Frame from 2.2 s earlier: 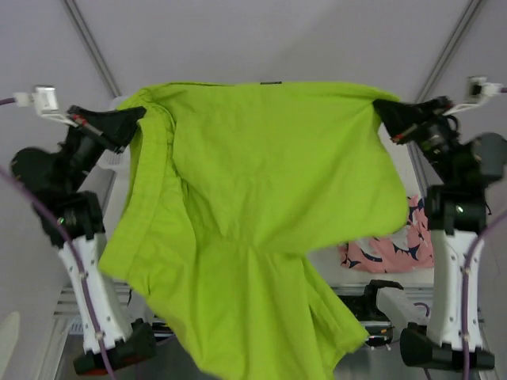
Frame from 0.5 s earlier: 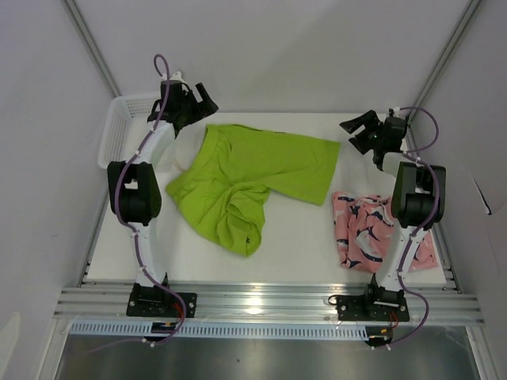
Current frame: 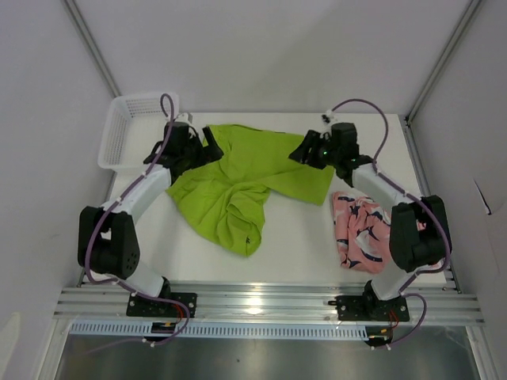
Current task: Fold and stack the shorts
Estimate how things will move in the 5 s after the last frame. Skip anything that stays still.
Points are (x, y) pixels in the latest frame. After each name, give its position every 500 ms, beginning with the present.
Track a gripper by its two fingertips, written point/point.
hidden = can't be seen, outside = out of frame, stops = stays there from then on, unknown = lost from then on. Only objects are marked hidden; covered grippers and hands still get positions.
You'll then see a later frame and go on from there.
lime green shorts: (247, 177) (247, 177) (249, 177) (254, 177) (259, 178) (259, 179) (258, 179) (259, 179) (261, 183) (262, 188) (262, 190)
robot's left gripper: (199, 161)/(222, 153) (193, 195)/(214, 185) (191, 199)/(208, 187) (193, 196)/(209, 184) (193, 196)/(209, 184) (192, 199)/(209, 187) (185, 197)/(203, 184) (188, 205)/(205, 192) (188, 203)/(205, 191) (184, 203)/(202, 190) (173, 205)/(190, 190)
robot's right gripper: (292, 156)/(302, 159) (242, 199)/(255, 194) (236, 204)/(245, 197) (283, 193)/(283, 193) (316, 193)/(327, 195) (276, 228)/(289, 229) (265, 243)/(277, 248) (259, 244)/(259, 244) (266, 262)/(266, 262) (282, 278)/(282, 278) (269, 278)/(269, 278)

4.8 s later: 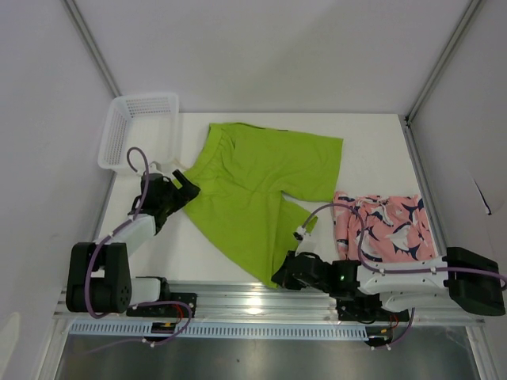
lime green shorts: (262, 190) (261, 191) (262, 197) (263, 198) (264, 199) (264, 199) (262, 199) stops
robot's left gripper: (180, 202)/(197, 188) (169, 210)/(186, 194) (173, 206)/(186, 192) (179, 204)/(186, 196) (183, 202)/(183, 202) (183, 203)/(183, 203) (178, 202)/(178, 202) (177, 203)/(177, 203) (177, 204)/(177, 204) stops
robot's right gripper: (273, 278)/(273, 278) (279, 282)/(279, 282) (283, 290)/(283, 290) (284, 291)/(284, 291) (287, 291)/(287, 291) (278, 296)/(289, 295) (310, 240)/(319, 244) (311, 236)/(320, 241) (308, 228)/(315, 232) (322, 223)/(322, 223) (328, 228)/(331, 230)

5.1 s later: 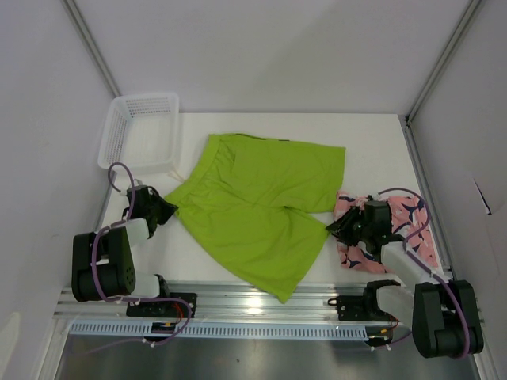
lime green shorts: (260, 203) (260, 203) (260, 203) (260, 203) (259, 205) (255, 211) (252, 208) (257, 196) (258, 190) (259, 184) (261, 175)
robot's left gripper: (175, 207)/(175, 207) (175, 207)/(175, 207) (176, 207)/(176, 207) (176, 207)/(176, 207) (176, 207)/(176, 207) (172, 219)/(172, 219) (160, 206)/(160, 206) (162, 186)/(162, 186) (161, 171)/(161, 171) (166, 156)/(166, 156) (174, 150)/(174, 150)
robot's right gripper: (327, 227)/(332, 232) (309, 240)/(320, 242) (277, 285)/(290, 274) (272, 297)/(285, 282) (277, 294)/(279, 292) (266, 319)/(266, 319) (285, 267)/(285, 267) (304, 211)/(304, 211) (310, 184)/(310, 184) (314, 164)/(314, 164) (317, 146)/(317, 146)

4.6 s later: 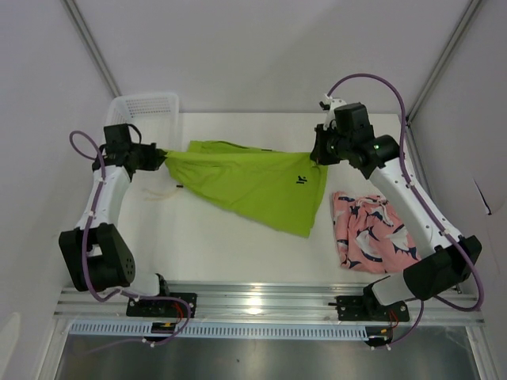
lime green shorts: (259, 182) (261, 172) (263, 162) (265, 154) (261, 159) (254, 177) (250, 199) (247, 196) (246, 193) (249, 192) (247, 187)
robot's left gripper: (167, 154)/(167, 154) (178, 148)/(178, 148) (179, 135)/(179, 135) (189, 128)/(189, 128) (181, 136)/(181, 136) (161, 177)/(161, 177) (155, 183)/(155, 183) (151, 172)/(151, 172) (152, 168)/(152, 168) (164, 161)/(164, 161) (173, 150)/(173, 150)
robot's right gripper: (312, 157)/(312, 157) (322, 146)/(322, 146) (323, 133)/(323, 133) (325, 121)/(325, 121) (312, 141)/(312, 141) (303, 204)/(303, 204) (302, 174)/(302, 174) (309, 168)/(309, 168) (312, 166)/(312, 166) (315, 159)/(315, 159) (311, 155)/(311, 155)

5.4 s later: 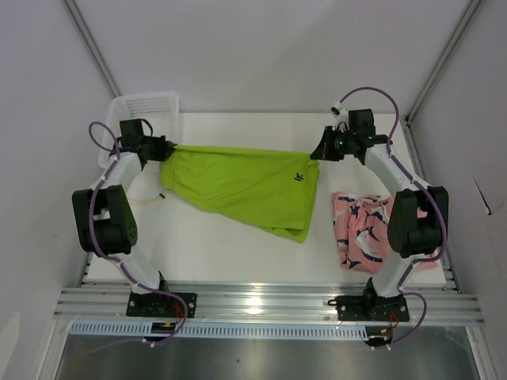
lime green shorts: (247, 186) (250, 186) (252, 185) (254, 188) (254, 188) (255, 189) stops
robot's left gripper: (176, 146)/(176, 146) (180, 146)/(180, 146) (187, 145)/(188, 139) (187, 142)/(192, 118) (188, 156)/(197, 133) (201, 176)/(215, 157) (203, 177)/(218, 160) (202, 174)/(218, 157) stops
robot's right gripper: (312, 157)/(312, 157) (318, 161)/(318, 161) (321, 164)/(321, 164) (317, 149)/(330, 154) (306, 164)/(306, 164) (280, 201)/(280, 201) (302, 228)/(302, 228) (300, 223)/(314, 222) (298, 236)/(311, 237) (292, 232)/(301, 235) (303, 231)/(303, 231)

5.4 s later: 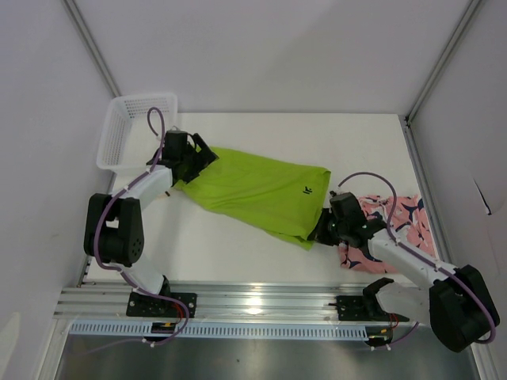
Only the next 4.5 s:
lime green shorts: (257, 193) (265, 203) (264, 202) (264, 202) (265, 204) (269, 210) (272, 219) stops
pink patterned shorts: (383, 232) (383, 232) (383, 232) (383, 232) (383, 232) (386, 232) (393, 232) stops
robot's left gripper: (199, 173)/(217, 158) (199, 170)/(217, 155) (182, 171)/(201, 154) (175, 204)/(191, 185) (166, 209)/(181, 188) (168, 215)/(183, 195) (177, 226)/(194, 209) (170, 226)/(184, 206) (164, 224)/(174, 202) (159, 228)/(168, 205)
robot's right gripper: (308, 238)/(308, 238) (314, 255)/(322, 258) (294, 221)/(312, 222) (246, 190)/(248, 190) (211, 181)/(211, 181) (217, 208)/(217, 208) (226, 223)/(228, 223) (219, 221)/(231, 215) (197, 238)/(210, 218) (200, 243)/(210, 222)

